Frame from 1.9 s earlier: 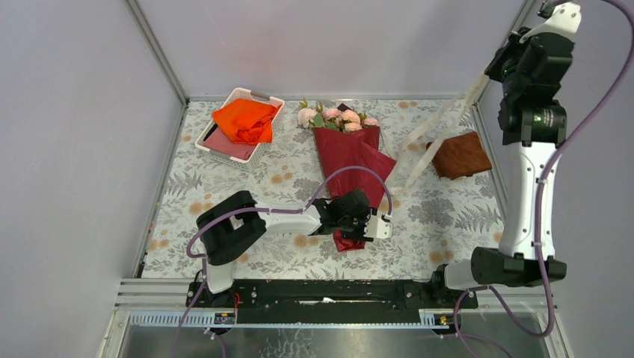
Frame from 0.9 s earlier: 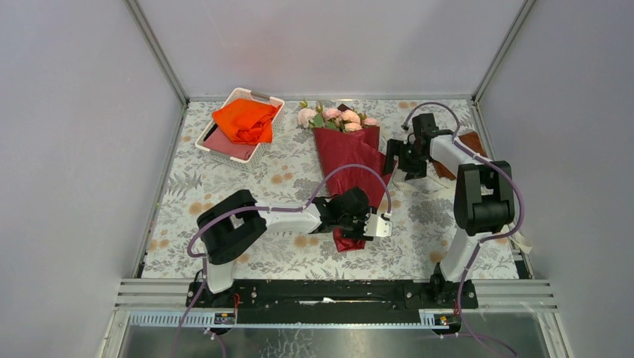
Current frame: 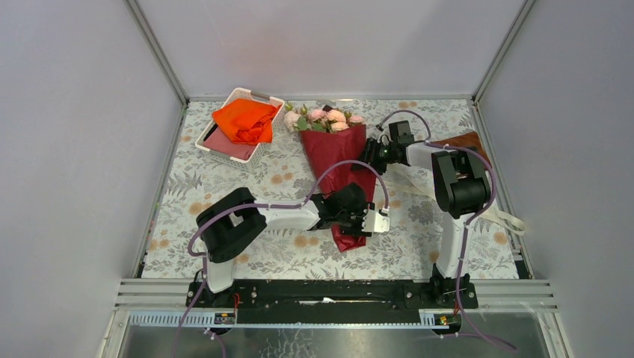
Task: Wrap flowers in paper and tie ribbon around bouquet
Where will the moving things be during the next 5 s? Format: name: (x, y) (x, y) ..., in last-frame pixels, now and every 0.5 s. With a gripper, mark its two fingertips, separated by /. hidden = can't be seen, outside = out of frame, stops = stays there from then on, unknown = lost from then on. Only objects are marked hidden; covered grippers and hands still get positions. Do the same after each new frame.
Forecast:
pink flower bouquet in red paper: (338, 168) (329, 175) (324, 168) (318, 160) (318, 160) (319, 160) (321, 161) (323, 164) (326, 180) stops
cream ribbon: (458, 202) (446, 200) (451, 201) (456, 203) (450, 203) (391, 214) (383, 211) (373, 207) (342, 203) stops
robot's left gripper: (358, 215)/(357, 229) (338, 209)/(335, 233) (358, 195)/(354, 216) (363, 177)/(361, 199) (354, 209)/(354, 209) (303, 271)/(303, 271) (273, 247)/(273, 247) (275, 183)/(275, 183) (281, 120)/(281, 120) (332, 191)/(332, 191) (331, 197)/(331, 197)
robot's right gripper: (351, 169)/(358, 173) (347, 181)/(347, 181) (330, 163)/(330, 163) (332, 161)/(332, 161) (334, 162)/(334, 162) (336, 162)/(336, 162) (336, 157)/(336, 157) (339, 159)/(339, 159) (342, 188)/(342, 188) (339, 186)/(342, 187) (353, 170)/(371, 173)

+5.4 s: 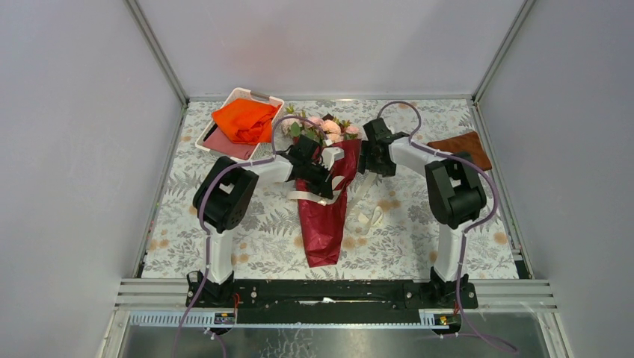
cream ribbon: (345, 201) (359, 196) (365, 191) (338, 192) (336, 191) (331, 188) stops
robot's left gripper: (332, 196)/(332, 196) (332, 196)/(332, 196) (332, 194)/(332, 194) (326, 190)/(326, 190) (319, 184)/(319, 184) (333, 179)/(333, 179) (357, 155)/(357, 155) (334, 147)/(334, 147) (325, 149)/(325, 149) (320, 156)/(320, 156) (319, 155)/(319, 155)
robot's right gripper: (364, 172)/(383, 175) (408, 171)/(408, 171) (401, 89)/(401, 89) (328, 177)/(328, 177) (332, 169)/(332, 169) (316, 162)/(316, 162) (314, 168)/(314, 168) (317, 174)/(323, 175) (327, 164)/(334, 164) (333, 162)/(346, 160) (331, 172)/(344, 168)

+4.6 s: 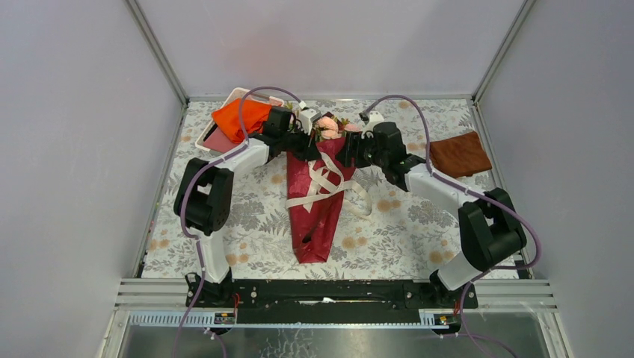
robot's left gripper: (320, 156)/(320, 156) (319, 156)/(319, 156) (327, 157)/(329, 170) (319, 183)/(316, 197) (329, 188)/(322, 206) (326, 185)/(326, 185) (329, 167)/(329, 167) (332, 170)/(332, 170) stops
robot's right gripper: (335, 157)/(350, 155) (335, 175)/(341, 174) (340, 172)/(340, 172) (340, 170)/(340, 170) (339, 170)/(339, 170) (337, 179)/(337, 179) (334, 196)/(339, 196) (337, 178)/(350, 177) (354, 174)/(363, 174) (359, 181)/(359, 181) (340, 196)/(340, 196)

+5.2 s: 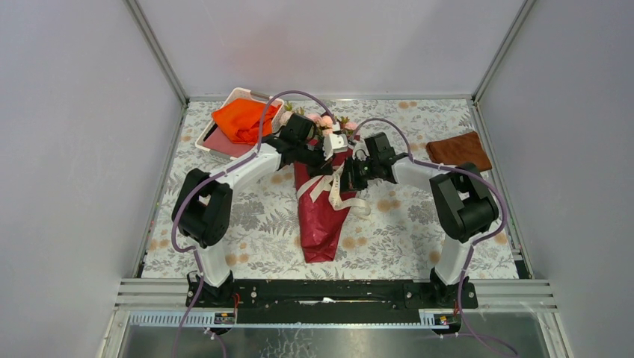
cream ribbon: (335, 189) (333, 190) (332, 190) (336, 189) (337, 186) (336, 184) (334, 183) (335, 182) stops
robot's left gripper: (333, 173)/(333, 173) (335, 174)/(335, 174) (336, 169)/(336, 169) (333, 169)/(333, 169) (333, 170)/(333, 170) (332, 168)/(332, 168) (331, 165)/(331, 165) (323, 164)/(323, 164) (322, 165)/(322, 165) (310, 152)/(310, 152) (300, 147)/(300, 147)
robot's right gripper: (334, 193)/(334, 193) (322, 194)/(322, 194) (319, 194)/(319, 194) (332, 191)/(344, 193) (348, 181)/(363, 181) (337, 185)/(350, 181) (336, 184)/(339, 184) (351, 171)/(351, 171) (351, 172)/(351, 172) (354, 167)/(354, 167) (344, 173)/(344, 173)

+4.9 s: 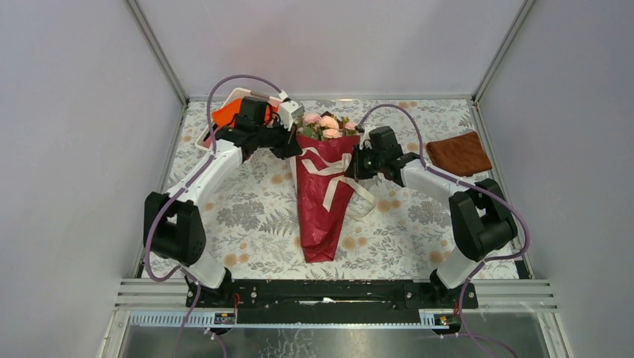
cream ribbon: (334, 177) (331, 181) (330, 183) (333, 185) (332, 186) (328, 188) (327, 188) (328, 188) (328, 187) (337, 185) (332, 190)
robot's left gripper: (301, 151)/(301, 151) (306, 137)/(306, 137) (325, 159)/(325, 159) (321, 179)/(321, 179) (320, 178)/(320, 178) (319, 174)/(319, 174) (310, 168)/(310, 168) (289, 178)/(289, 178) (285, 179)/(285, 179) (251, 159)/(251, 159) (236, 196)/(246, 208)
robot's right gripper: (345, 174)/(345, 174) (335, 179)/(335, 179) (339, 178)/(339, 178) (339, 163)/(339, 163) (326, 174)/(327, 174) (325, 187)/(331, 181) (335, 180)/(344, 176) (342, 169)/(356, 165) (348, 175)/(349, 175) (407, 166)/(407, 166) (408, 159)/(408, 159)

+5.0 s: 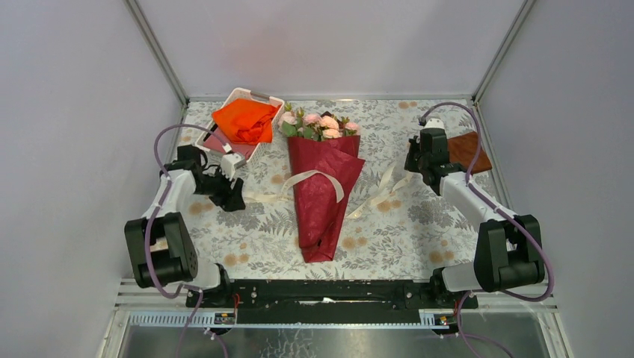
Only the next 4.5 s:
cream ribbon: (332, 190) (335, 190) (334, 189) (322, 172) (326, 181) (327, 186) (322, 178) (321, 175) (322, 175) (328, 176)
robot's left gripper: (236, 196)/(246, 206) (283, 174)/(290, 194) (291, 188)/(291, 188) (286, 162)/(286, 162) (305, 161)/(305, 161) (339, 163)/(339, 163) (331, 144)/(331, 144) (327, 138)/(327, 138) (326, 137)/(328, 140) (307, 170)/(304, 192)
robot's right gripper: (408, 159)/(408, 159) (405, 160)/(405, 160) (405, 153)/(405, 153) (366, 151)/(366, 151) (319, 132)/(319, 132) (290, 155)/(304, 156) (323, 125)/(342, 118) (324, 166)/(335, 155) (320, 147)/(320, 147) (330, 156)/(330, 156)

